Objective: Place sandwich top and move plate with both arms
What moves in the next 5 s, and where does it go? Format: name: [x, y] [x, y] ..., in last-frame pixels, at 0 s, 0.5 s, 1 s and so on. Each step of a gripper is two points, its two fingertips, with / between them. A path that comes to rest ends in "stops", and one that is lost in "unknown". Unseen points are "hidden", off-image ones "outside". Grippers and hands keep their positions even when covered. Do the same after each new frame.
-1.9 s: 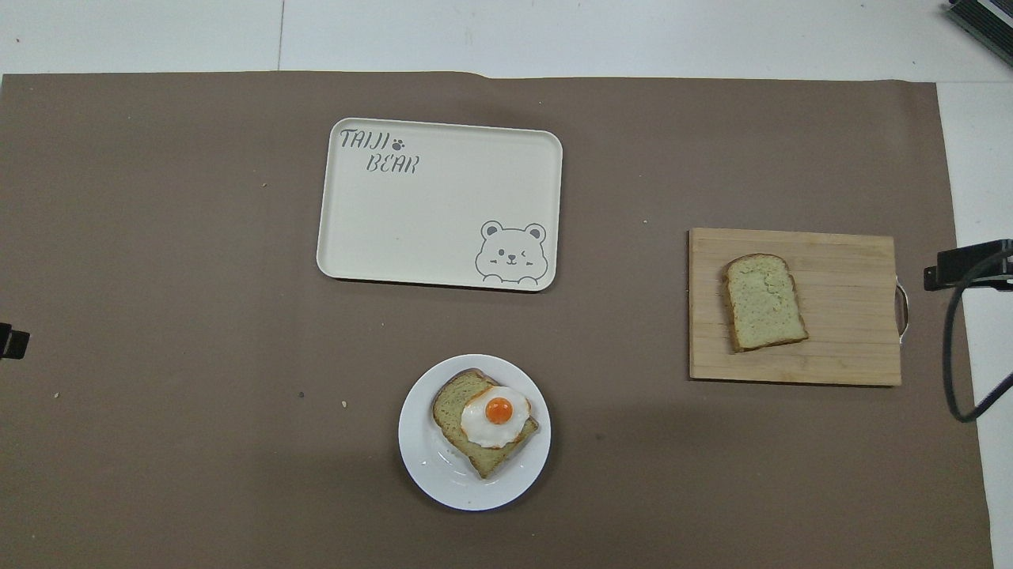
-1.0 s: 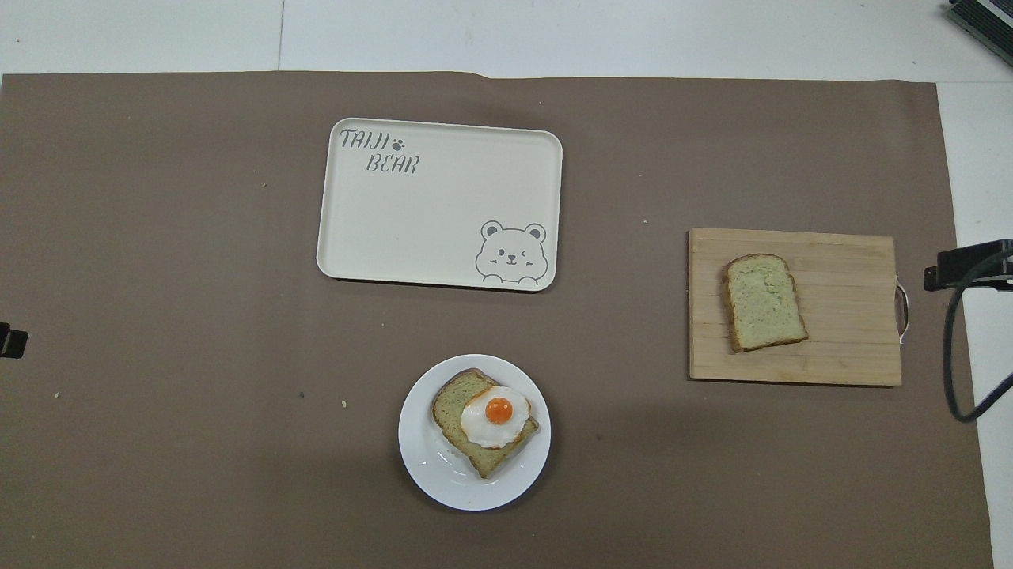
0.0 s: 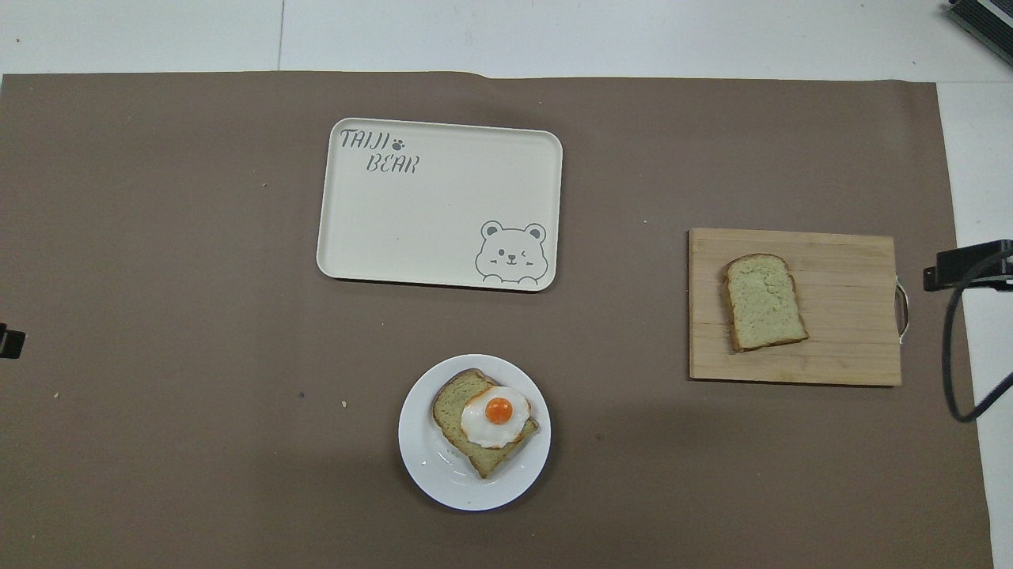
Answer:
robot's right gripper: outside/[933, 280] outside/[933, 283] outside/[952, 290] outside/[927, 292] [944, 280]/[870, 280] [888, 267]/[825, 269] [829, 274]/[776, 278] [814, 291]/[765, 292] [799, 298]/[765, 299] [789, 297]/[772, 297] [783, 292]/[778, 292]

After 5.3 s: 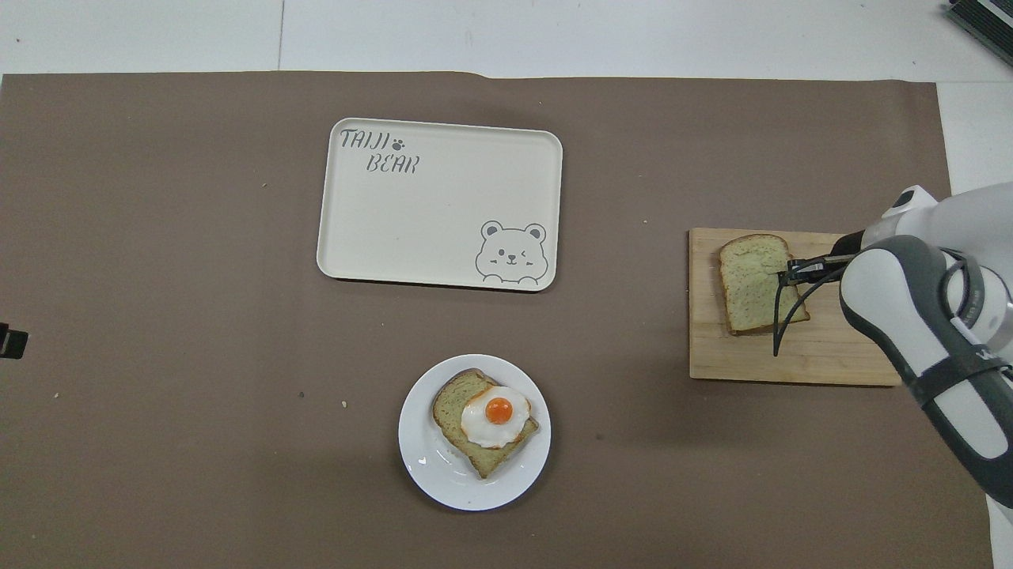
plain bread slice: [761, 283] [768, 281] [699, 296] [620, 320] [525, 349] [482, 388] [472, 402] [467, 408] stops
robot's right gripper: [787, 278]/[781, 278] [796, 274]/[790, 275] [731, 291]/[725, 291] [644, 317]/[638, 316] [556, 347]/[549, 347] [511, 388]/[505, 388] [493, 405]/[487, 404] [506, 407]/[484, 406] [527, 405]/[468, 401] [568, 361]/[507, 358] [649, 315]/[582, 310]

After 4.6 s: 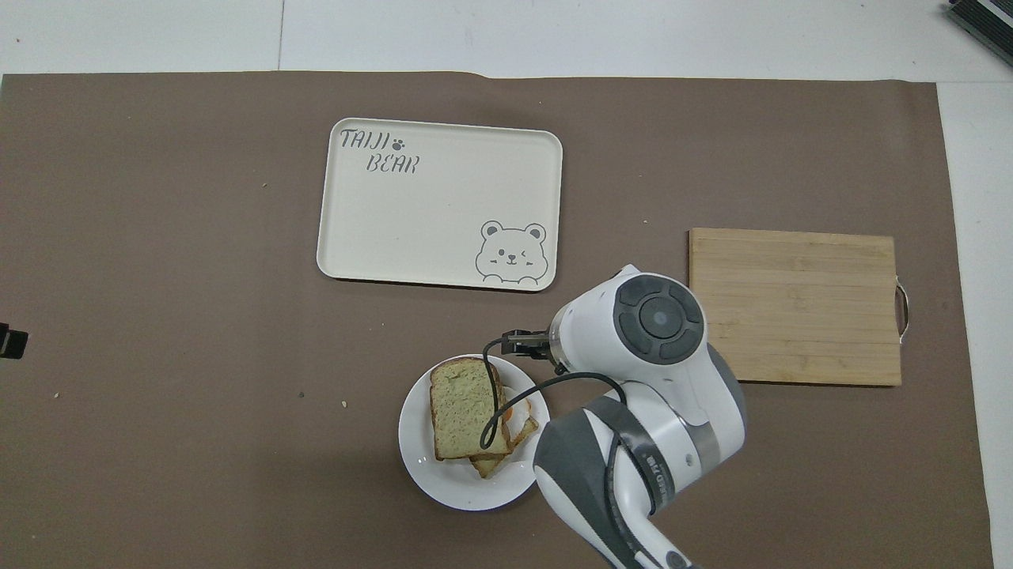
robot's left gripper: [19, 346]/outside [19, 346]/outside [19, 346]/outside [19, 346]/outside [19, 346]/outside [19, 346]/outside [59, 347]/outside [229, 348]/[163, 334] [340, 372]/[288, 365] [412, 388]/[370, 391] [417, 414]/[380, 415]
robot's right gripper: [583, 351]/[521, 348] [660, 309]/[592, 302] [741, 282]/[665, 266] [820, 288]/[738, 263] [916, 290]/[829, 266] [990, 287]/[901, 278] [992, 285]/[901, 279] [989, 292]/[897, 287] stops

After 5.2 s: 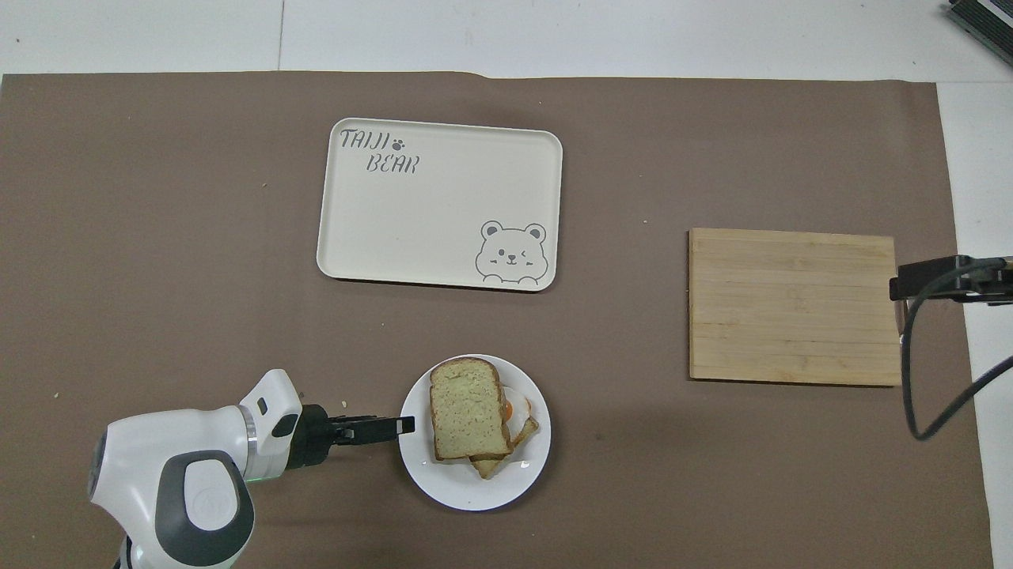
plain bread slice: [469, 409] [469, 409] [469, 409] [469, 409] [470, 409] [471, 405] [435, 345] [405, 258] [380, 197] [415, 178] [435, 184]
round white plate: [475, 431] [475, 431] [475, 431] [475, 431] [476, 431] [476, 428] [443, 369] [415, 280] [389, 219] [423, 200] [444, 207]
bread slice with fried egg: [484, 422] [484, 422] [484, 422] [484, 422] [486, 422] [486, 417] [454, 356] [426, 267] [400, 208] [434, 189] [454, 197]
robot's left gripper: [413, 421]/[380, 421] [415, 421]/[392, 422] [418, 420]/[400, 421] [420, 423]/[404, 424] [425, 430]/[419, 430] [423, 429]/[422, 429] [389, 378]/[388, 379] [358, 289]/[357, 289] [337, 233]/[336, 234] [372, 212]/[371, 213] [398, 220]/[396, 221]

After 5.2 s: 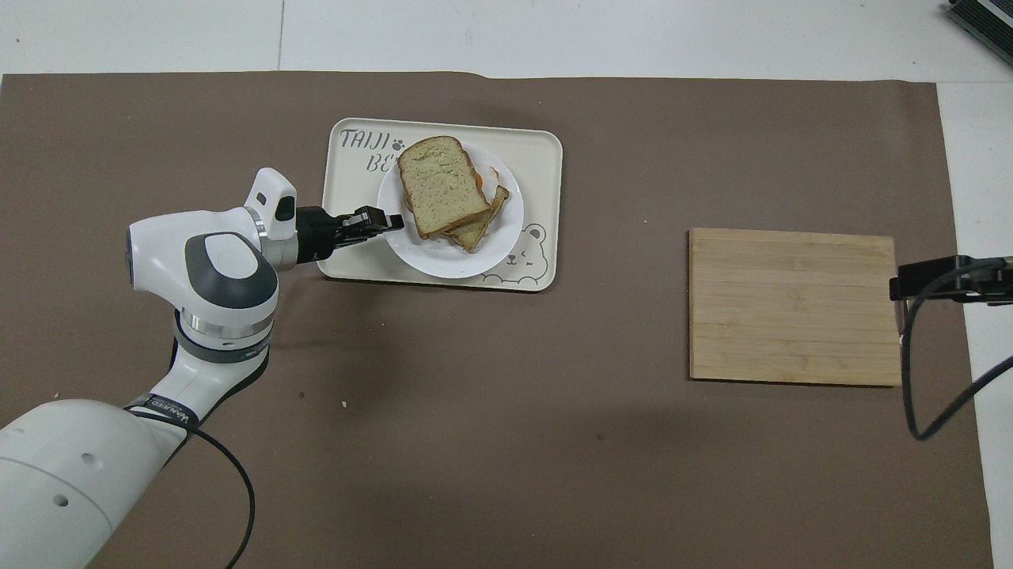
robot's left gripper: [401, 221]/[397, 224] [385, 208]/[362, 217] [297, 199]/[258, 196] [114, 205]/[43, 186] outside outside outside outside stops

